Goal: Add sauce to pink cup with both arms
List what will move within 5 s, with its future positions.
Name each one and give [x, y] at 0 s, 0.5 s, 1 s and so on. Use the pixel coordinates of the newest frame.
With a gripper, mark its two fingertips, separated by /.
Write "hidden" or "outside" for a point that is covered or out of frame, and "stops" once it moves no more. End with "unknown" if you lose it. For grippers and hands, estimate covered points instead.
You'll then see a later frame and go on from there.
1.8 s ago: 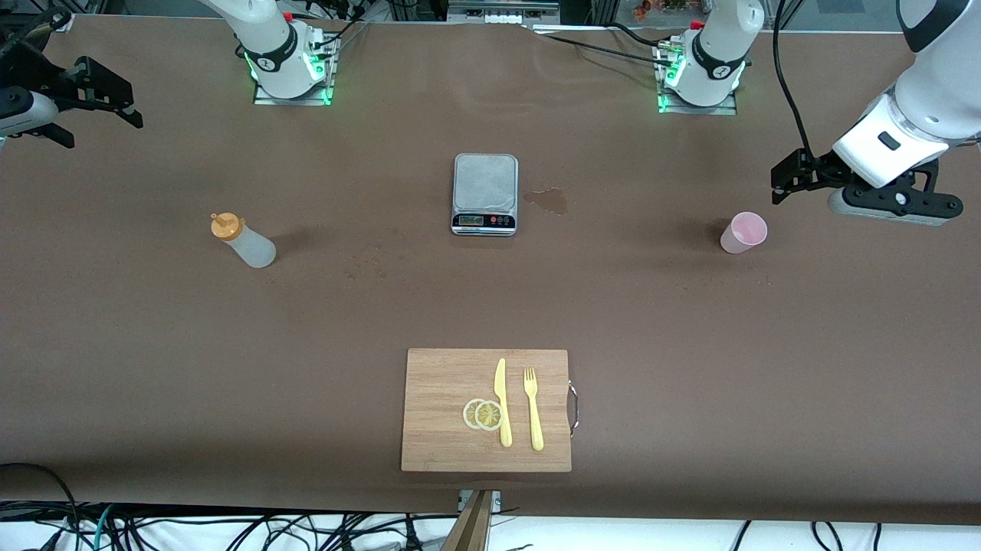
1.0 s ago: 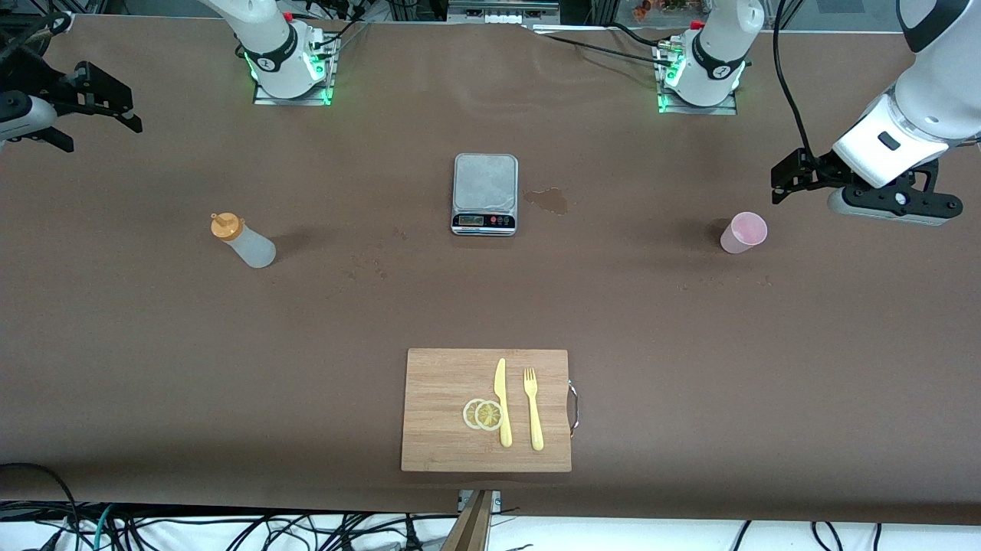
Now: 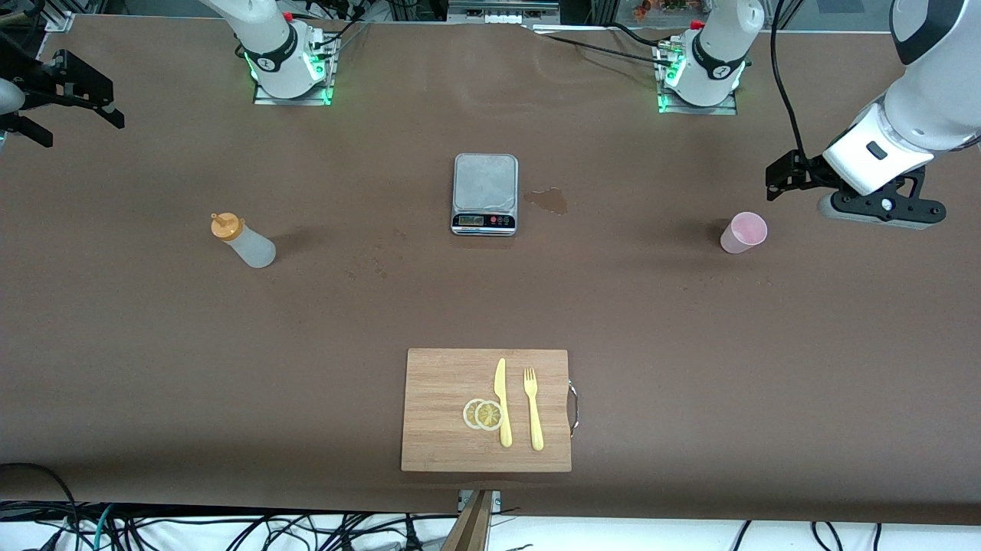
pink cup: [743, 233] [743, 233] [743, 233] [743, 233] [743, 233] [743, 233] [727, 234] [711, 235] [631, 219] [528, 186] [490, 175]
robot's left gripper: [772, 195]/[830, 202] [776, 197]/[835, 203] [804, 214]/[860, 222] [794, 253]/[840, 263] [769, 236]/[807, 252] [758, 233]/[788, 246] [763, 237]/[766, 238] [758, 245]/[760, 246] [648, 219]/[650, 220] [526, 181]/[528, 181] [509, 173]/[510, 173]
robot's right gripper: [53, 141]/[119, 124] [27, 138]/[93, 124] [49, 139]/[113, 123] [65, 132]/[128, 115] [69, 133]/[132, 115] [87, 139]/[150, 118] [93, 148]/[156, 127] [73, 131]/[136, 111] [54, 105]/[114, 87] [57, 102]/[116, 83] [62, 102]/[121, 82]

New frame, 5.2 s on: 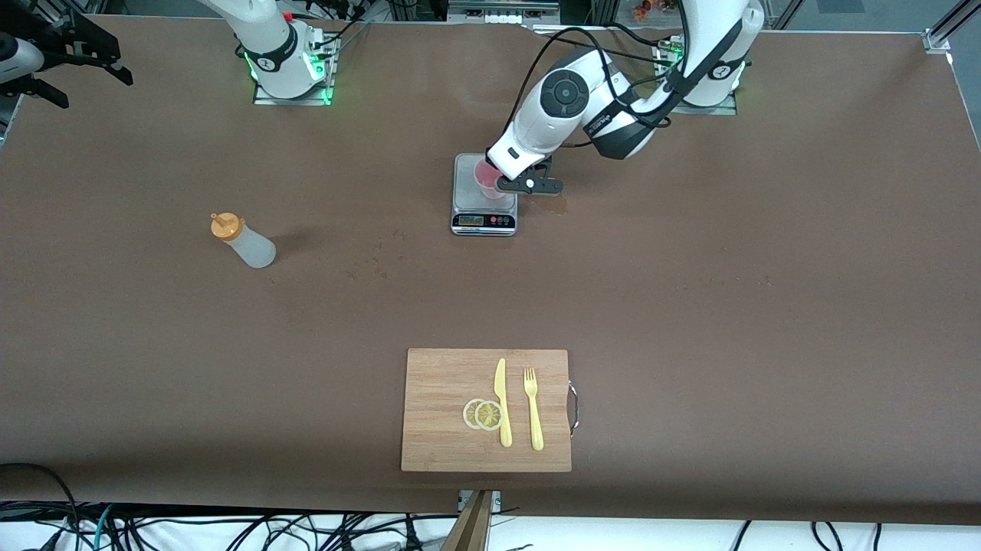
robot's left gripper: [505, 170]/[509, 170] [490, 172]/[521, 173] [505, 168]/[551, 168] [568, 177]/[621, 180] [685, 200]/[744, 210] [772, 184]/[834, 189] [770, 182]/[833, 188] [763, 188]/[825, 195] [771, 193]/[834, 200] stops
robot's right gripper: [69, 102]/[129, 81] [94, 104]/[153, 81] [98, 105]/[156, 82] [87, 103]/[148, 84] [59, 97]/[120, 83] [62, 96]/[123, 78] [82, 121]/[133, 85] [97, 163]/[128, 116] [142, 204]/[160, 157] [171, 227]/[180, 184] [220, 240]/[225, 200]

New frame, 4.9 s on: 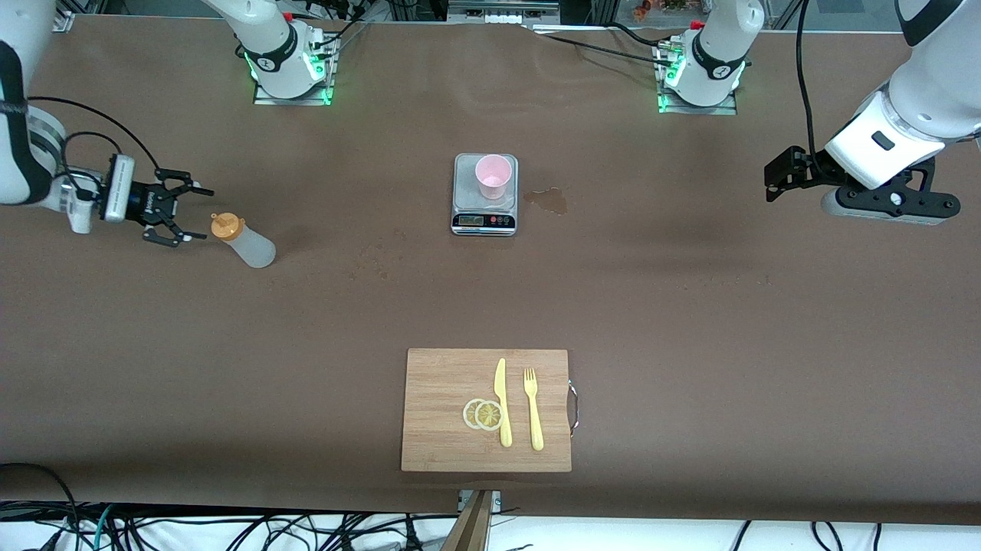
sauce bottle with orange cap: [245, 242] [245, 242] [247, 242] [250, 242] [254, 245] [267, 259] [261, 254] [293, 220] [342, 191] [381, 165] [401, 152]
robot's right gripper: [206, 236]/[213, 196] [235, 251]/[240, 212] [237, 260]/[242, 221] [255, 264]/[258, 225] [268, 260]/[269, 228] [290, 260]/[289, 246] [289, 261]/[285, 245] [314, 231]/[311, 214] [352, 206]/[351, 189] [388, 175]/[389, 159] [408, 162]/[410, 146]

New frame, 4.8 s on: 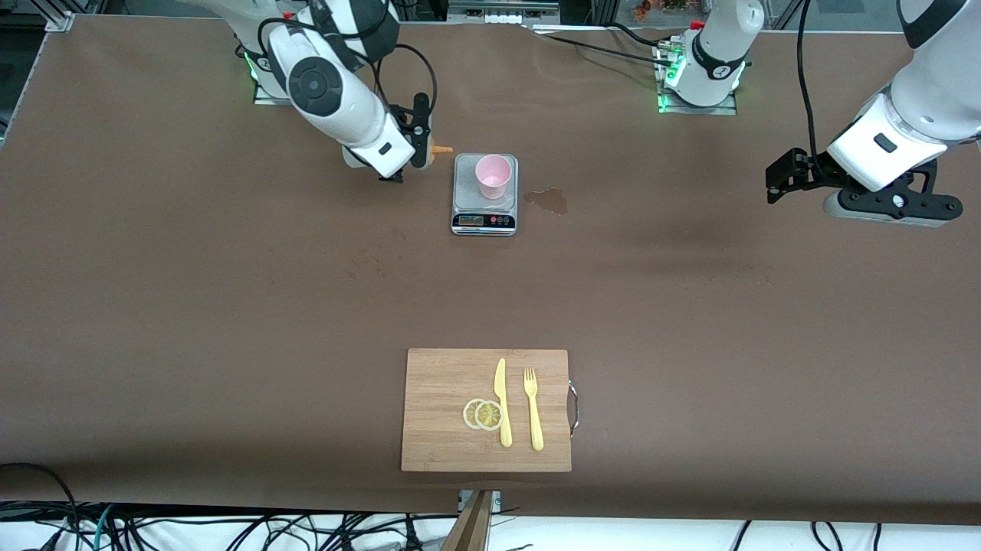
sauce bottle with orange cap: [397, 153] [407, 150] [417, 148] [427, 146] [432, 148] [434, 147] [436, 147] [427, 148] [413, 148] [338, 180] [234, 206]
robot's left gripper: [772, 197]/[834, 204] [771, 197]/[834, 204] [771, 197]/[834, 204] [772, 197]/[834, 204] [778, 199]/[840, 204] [778, 198]/[840, 204] [778, 198]/[840, 204] [778, 199]/[840, 204] [778, 199]/[840, 204] [778, 199]/[841, 204] [794, 200]/[859, 204]
robot's right gripper: [403, 165]/[404, 149] [413, 160]/[415, 145] [418, 160]/[421, 145] [426, 162]/[429, 148] [428, 166]/[431, 152] [425, 163]/[428, 148] [427, 161]/[430, 146] [429, 162]/[432, 148] [420, 164]/[424, 148] [353, 193]/[357, 172] [241, 218]/[242, 197]

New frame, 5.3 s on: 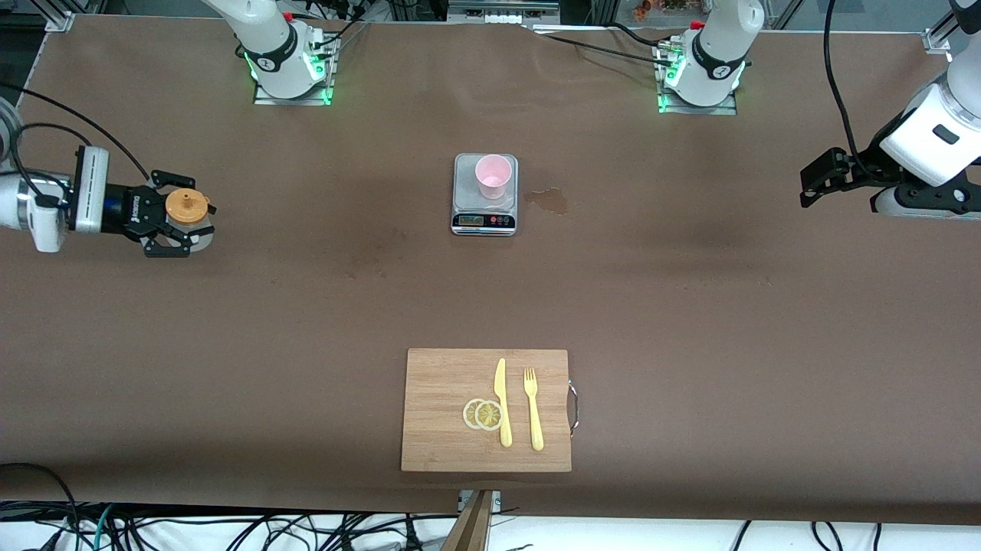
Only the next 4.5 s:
sauce bottle with orange cap: [189, 219] [230, 244] [271, 270] [285, 290] stops
robot's left gripper: [805, 201]/[870, 205] [805, 201]/[869, 205] [798, 199]/[862, 204] [788, 196]/[850, 202] [795, 193]/[857, 199] [811, 195]/[874, 199] [839, 200]/[902, 199] [848, 201]/[910, 199] [845, 200]/[907, 199] [833, 198]/[895, 199]
robot's right gripper: [221, 231]/[223, 212] [253, 249]/[253, 233] [293, 274]/[295, 258] [300, 298]/[304, 280] [282, 311]/[291, 272] [222, 289]/[227, 250] [122, 266]/[132, 216] [71, 220]/[104, 171] [78, 167]/[138, 139] [68, 151]/[134, 136]

